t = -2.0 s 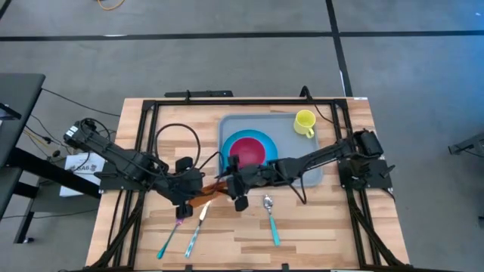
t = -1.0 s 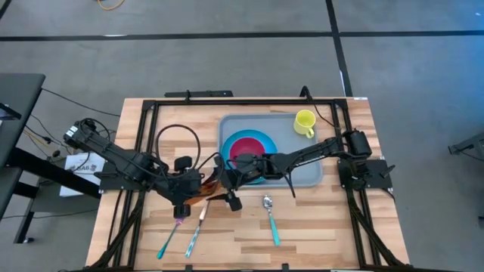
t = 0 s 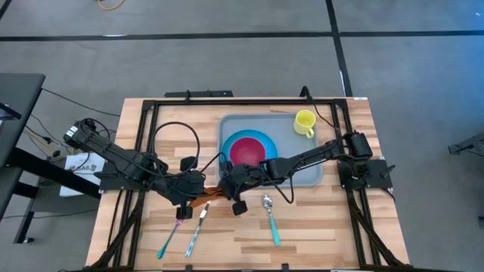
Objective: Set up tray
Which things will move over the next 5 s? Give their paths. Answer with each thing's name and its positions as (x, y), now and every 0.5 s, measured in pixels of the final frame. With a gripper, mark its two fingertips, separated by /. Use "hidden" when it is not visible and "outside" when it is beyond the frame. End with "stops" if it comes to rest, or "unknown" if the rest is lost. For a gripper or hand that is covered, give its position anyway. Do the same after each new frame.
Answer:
orange napkin: (206, 195) (207, 194) (234, 187) (261, 180) (287, 172) (288, 164) (288, 160) (289, 162) (290, 162) (289, 166) (290, 168)
robot's left gripper: (208, 192)/(208, 193) (208, 190)/(208, 196) (208, 186)/(208, 193) (208, 186)/(208, 193) (209, 183)/(210, 190) stops
robot's right gripper: (215, 195)/(214, 192) (220, 190)/(220, 190) (239, 187)/(239, 187) (283, 172)/(283, 172) (289, 161)/(289, 161) (292, 148)/(292, 148) (290, 152)/(290, 149) (290, 156)/(290, 149) (292, 166)/(291, 157) (288, 166)/(289, 158) (302, 185)/(303, 176)

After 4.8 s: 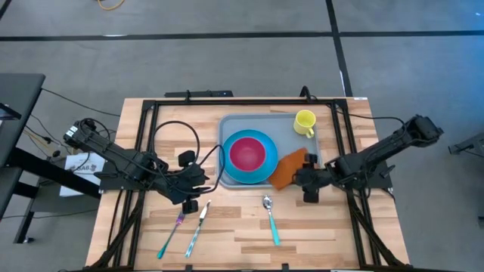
orange napkin: (290, 168) (292, 168) (291, 168) (291, 168) (292, 163) (293, 157) (293, 155) (295, 153) (300, 148) stops
yellow mug: (305, 122) (305, 122) (305, 122) (305, 122) (302, 118) (299, 113) stops
robot's right gripper: (296, 184)/(297, 175) (307, 184)/(308, 176) (307, 172)/(308, 169) (307, 168)/(307, 168) (309, 162)/(309, 162) (307, 151)/(307, 151) (297, 149)/(297, 149) (284, 166)/(284, 166) (297, 161)/(297, 161) (297, 158)/(297, 158) (303, 145)/(303, 145)

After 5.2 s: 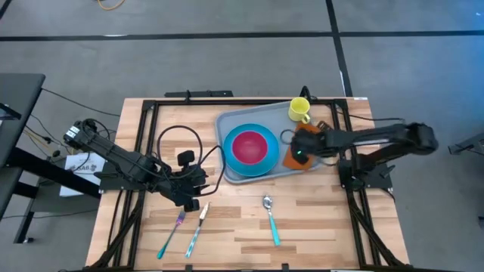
orange napkin: (302, 147) (302, 147) (302, 147) (301, 147) (293, 146) stops
robot's left gripper: (209, 177)/(210, 185) (209, 177)/(210, 184) (210, 174)/(211, 182) (210, 174)/(211, 182) (210, 175)/(211, 183) (209, 176)/(210, 183) (209, 176)/(210, 183) (209, 176)/(210, 183) (209, 176)/(210, 183) (191, 183)/(194, 189) (181, 197)/(184, 203)
robot's right gripper: (305, 138)/(305, 138) (305, 134)/(305, 134) (312, 136)/(312, 136) (307, 135)/(307, 135) (285, 134)/(285, 134) (290, 131)/(290, 131) (293, 135)/(293, 135) (290, 134)/(290, 134) (298, 137)/(298, 137) (289, 166)/(290, 165) (280, 189)/(281, 181)

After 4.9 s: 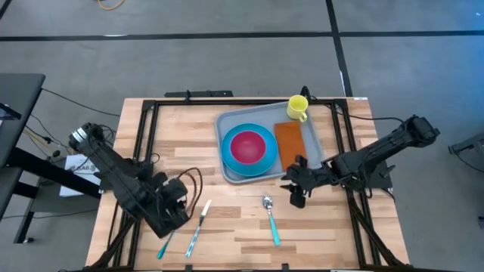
iridescent fork: (172, 233) (172, 233) hidden hidden hidden (173, 233) (181, 225) (203, 209) (226, 193) (237, 186) (243, 175)
robot's left gripper: (183, 195)/(186, 201) (176, 213)/(181, 217) (178, 223)/(183, 226) (180, 223)/(186, 227) (175, 224)/(180, 227) (174, 226)/(179, 229) (183, 217)/(184, 217) (223, 188)/(223, 188) (235, 173)/(235, 173) (240, 172)/(240, 172) (246, 165)/(246, 165)
robot's right gripper: (281, 186)/(281, 180) (278, 191)/(280, 179) (277, 186)/(279, 175) (274, 180)/(276, 169) (274, 180)/(276, 169) (274, 180)/(276, 169) (273, 180)/(276, 169) (263, 187)/(266, 177) (250, 176)/(254, 165) (245, 170)/(249, 160) (244, 157)/(249, 148)

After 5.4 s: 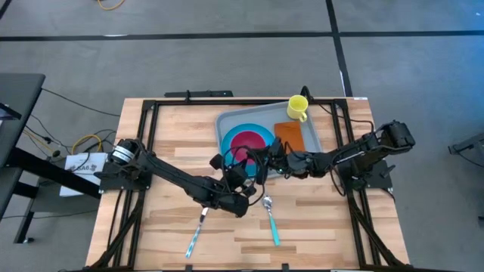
iridescent fork: (247, 167) (249, 166) (264, 158) (280, 150) (292, 144) (289, 146) (287, 147) stops
robot's left gripper: (246, 161)/(246, 161) (247, 162)/(249, 165) (246, 168)/(247, 171) (239, 155)/(240, 158) (236, 156)/(237, 159) (233, 157)/(234, 161) (232, 160)/(234, 164) (233, 161)/(234, 165) (222, 158)/(224, 162) (206, 174)/(208, 177) (204, 184)/(206, 188)
robot's right gripper: (246, 152)/(248, 149) (248, 151)/(248, 151) (268, 153)/(268, 153) (301, 147)/(301, 147) (286, 135)/(286, 135) (280, 133)/(280, 133) (281, 134)/(283, 132) (278, 126)/(280, 122) (282, 137)/(284, 133) (289, 178)/(292, 173) (274, 208)/(277, 202)

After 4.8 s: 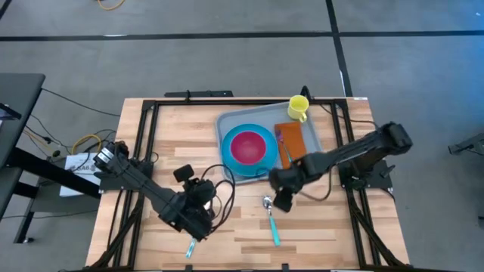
teal-handled spoon: (271, 219) (271, 219) (271, 219) (271, 220) (272, 221) (275, 218) (280, 210) (284, 203) (308, 157) (304, 142) (300, 144)
robot's right gripper: (281, 198)/(284, 191) (272, 211)/(275, 205) (270, 212)/(273, 207) (267, 214)/(271, 209) (269, 215)/(274, 211) (271, 213)/(274, 210) (274, 212)/(274, 211) (275, 203)/(275, 203) (301, 150)/(301, 150) (298, 136)/(298, 136) (296, 136)/(296, 136)

